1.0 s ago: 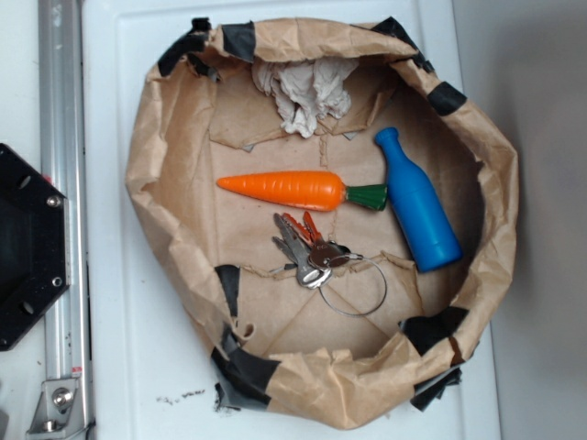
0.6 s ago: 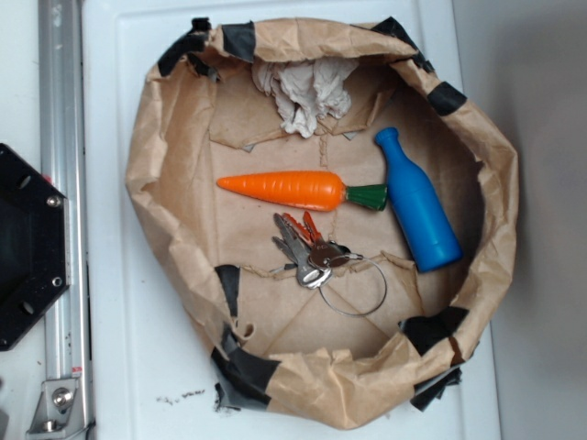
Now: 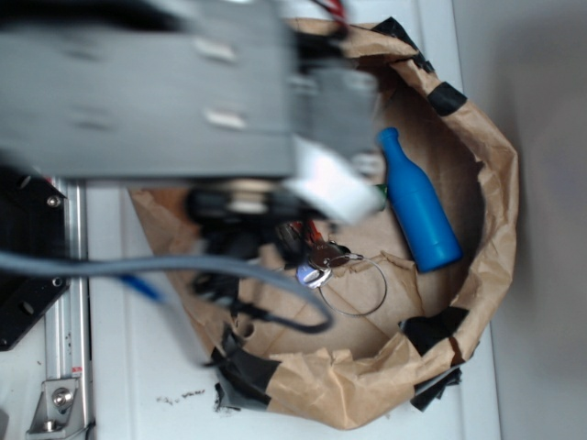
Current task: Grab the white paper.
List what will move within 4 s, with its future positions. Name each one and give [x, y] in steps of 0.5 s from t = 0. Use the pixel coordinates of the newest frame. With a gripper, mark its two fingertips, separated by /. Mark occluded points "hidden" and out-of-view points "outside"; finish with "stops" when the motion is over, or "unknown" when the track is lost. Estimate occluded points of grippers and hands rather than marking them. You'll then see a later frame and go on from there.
robot's right gripper: [279, 144]/[239, 255] [403, 129]/[326, 189] [373, 63]/[303, 114] [360, 48]/[295, 101] [350, 50]/[283, 105] [341, 49]/[296, 89] [333, 48]/[313, 66] [337, 60]/[318, 78] [377, 161]/[363, 191]

